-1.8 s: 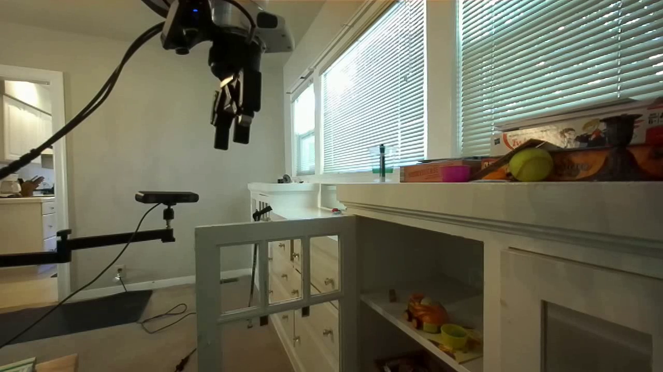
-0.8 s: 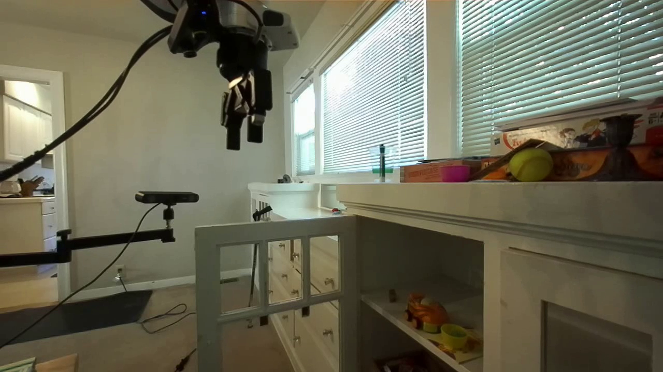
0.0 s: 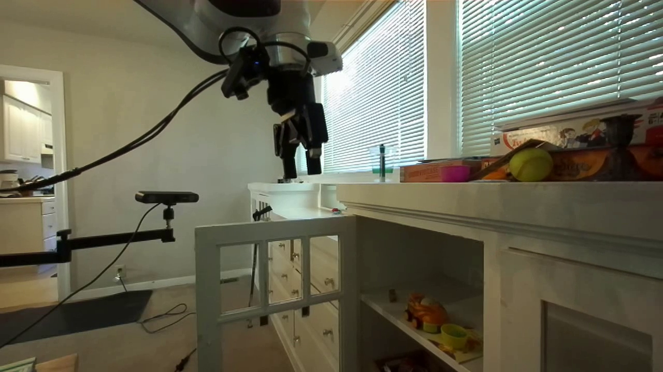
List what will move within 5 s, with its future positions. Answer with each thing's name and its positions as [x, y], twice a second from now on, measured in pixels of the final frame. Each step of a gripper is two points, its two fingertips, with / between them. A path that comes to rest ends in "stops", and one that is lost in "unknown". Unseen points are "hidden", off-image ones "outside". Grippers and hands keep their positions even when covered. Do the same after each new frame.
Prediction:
gripper: [314, 174]/[292, 179] [328, 213]/[307, 215] [323, 227]/[303, 227] [322, 220]/[302, 220] [322, 220]/[302, 220] [326, 229]/[306, 227] [339, 267]/[316, 260] [355, 302]/[326, 295] [373, 313]/[342, 309] [375, 314]/[343, 310] [358, 321]/[328, 317]

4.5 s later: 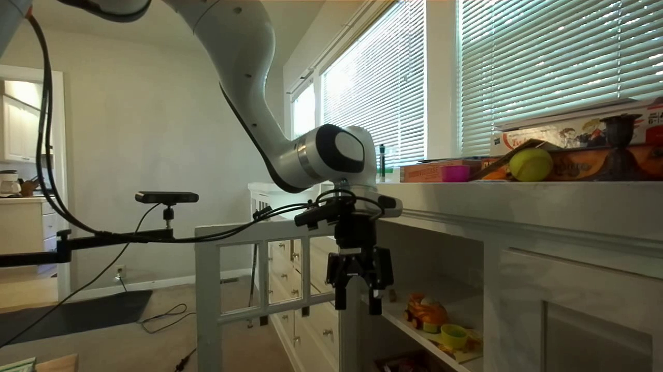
gripper: [375, 314]/[343, 310] [360, 321]/[329, 316] [351, 345]/[320, 338] outside/[318, 364] outside outside outside outside/[377, 369] outside/[381, 368] outside/[377, 365] outside/[358, 357]

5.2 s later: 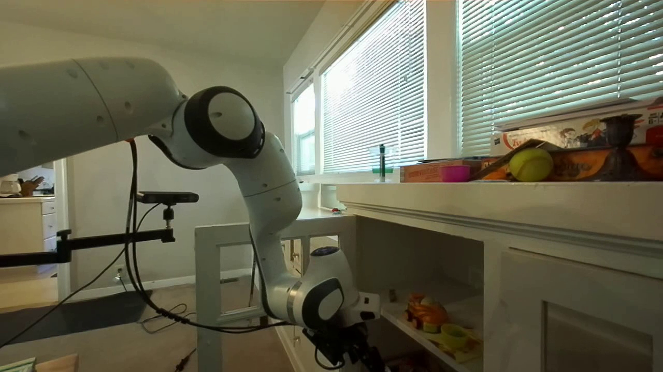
gripper: outside/[356, 361] outside outside outside outside outside outside outside outside outside outside

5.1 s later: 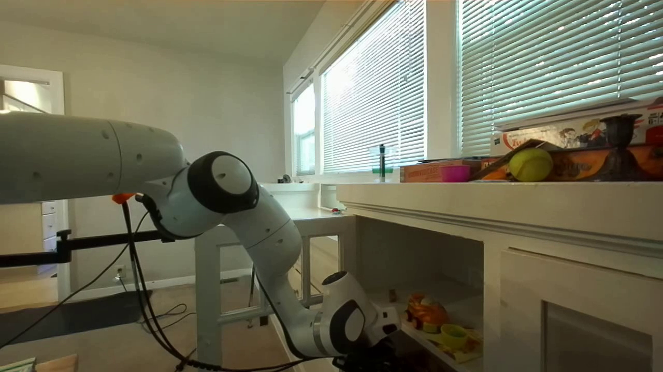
gripper: outside outside outside outside outside outside outside/[395, 360] outside/[388, 366] outside outside outside

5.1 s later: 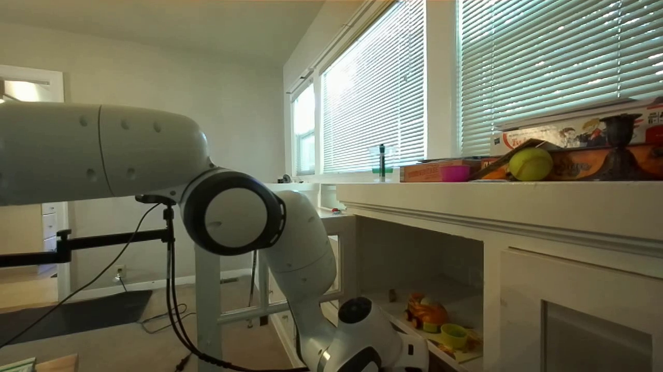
gripper: outside outside outside outside outside outside outside/[380, 363] outside/[377, 363] outside/[384, 371] outside outside

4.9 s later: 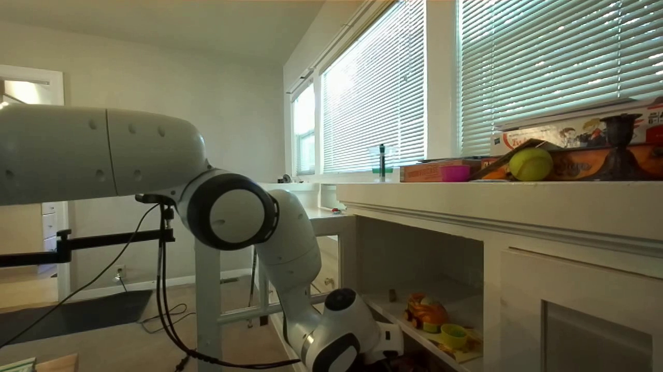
gripper: outside outside outside outside [398, 371]/[398, 371] [400, 370]/[399, 370] outside outside outside outside outside

